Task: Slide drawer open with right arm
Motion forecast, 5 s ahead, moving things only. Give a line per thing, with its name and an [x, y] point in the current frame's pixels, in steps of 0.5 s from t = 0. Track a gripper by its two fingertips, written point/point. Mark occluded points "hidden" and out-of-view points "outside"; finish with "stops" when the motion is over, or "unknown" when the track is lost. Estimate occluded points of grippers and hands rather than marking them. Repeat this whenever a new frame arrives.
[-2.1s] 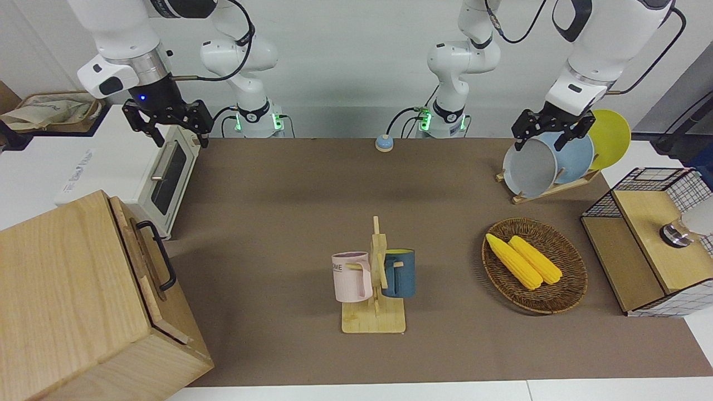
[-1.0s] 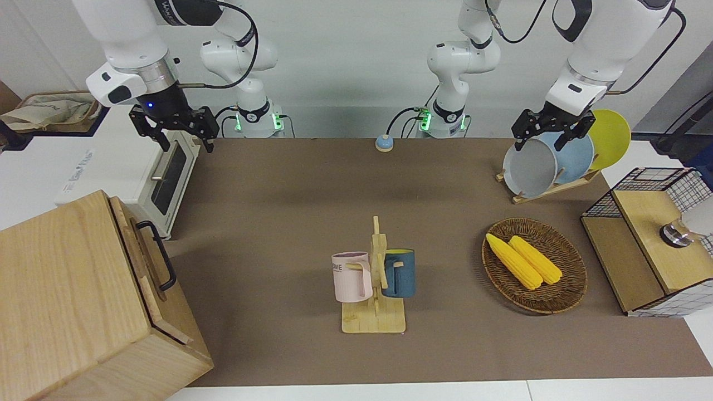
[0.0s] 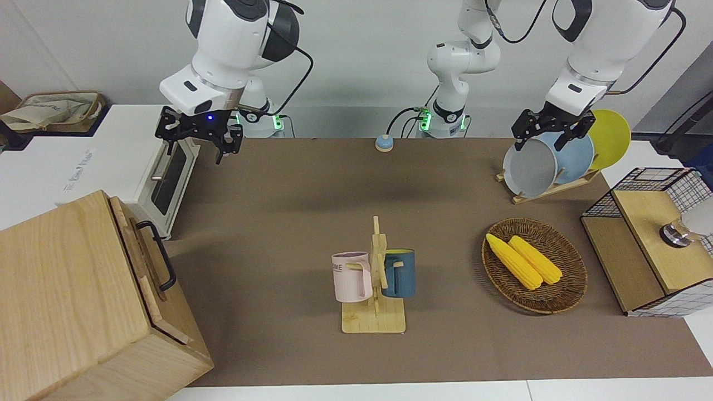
wooden drawer with black handle: [106, 299] [106, 299] [106, 299] [106, 299] [106, 299] [106, 299] [106, 299] [113, 294] [116, 292] stops
robot's right gripper: [171, 153]/[216, 162] [175, 176]/[213, 188] [177, 216]/[204, 228] [170, 233]/[190, 249] [147, 247]/[168, 262] [142, 257]/[155, 266] [145, 259]/[153, 265] [153, 255]/[161, 261] [158, 253]/[165, 259] [159, 253]/[166, 259] [166, 253]/[174, 259]

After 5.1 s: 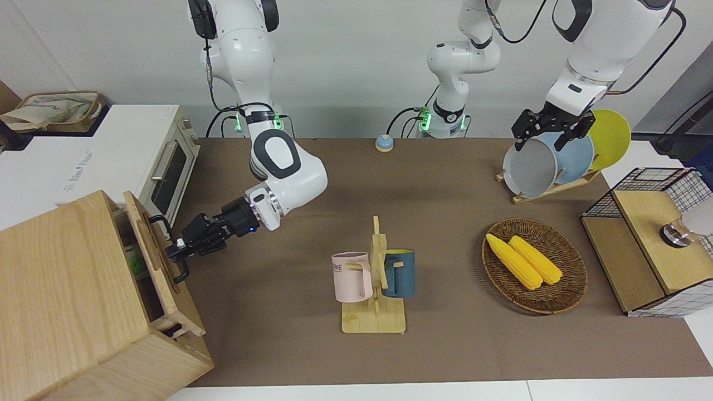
wooden drawer with black handle: [119, 291] [121, 290] [143, 278] [172, 262] [189, 253] [203, 245] stops
small green packet: [134, 263] [135, 262] [159, 250] [196, 232] [216, 222] [233, 213] stops
robot's right gripper: [167, 254]/[172, 259] [169, 255]/[172, 258] [195, 242]/[198, 245] [234, 222]/[236, 226] [253, 211]/[255, 215] [270, 201]/[271, 205] [269, 199]/[272, 205] [271, 187]/[277, 206] [281, 179]/[293, 200] [300, 152]/[324, 170] [244, 132]/[285, 143]

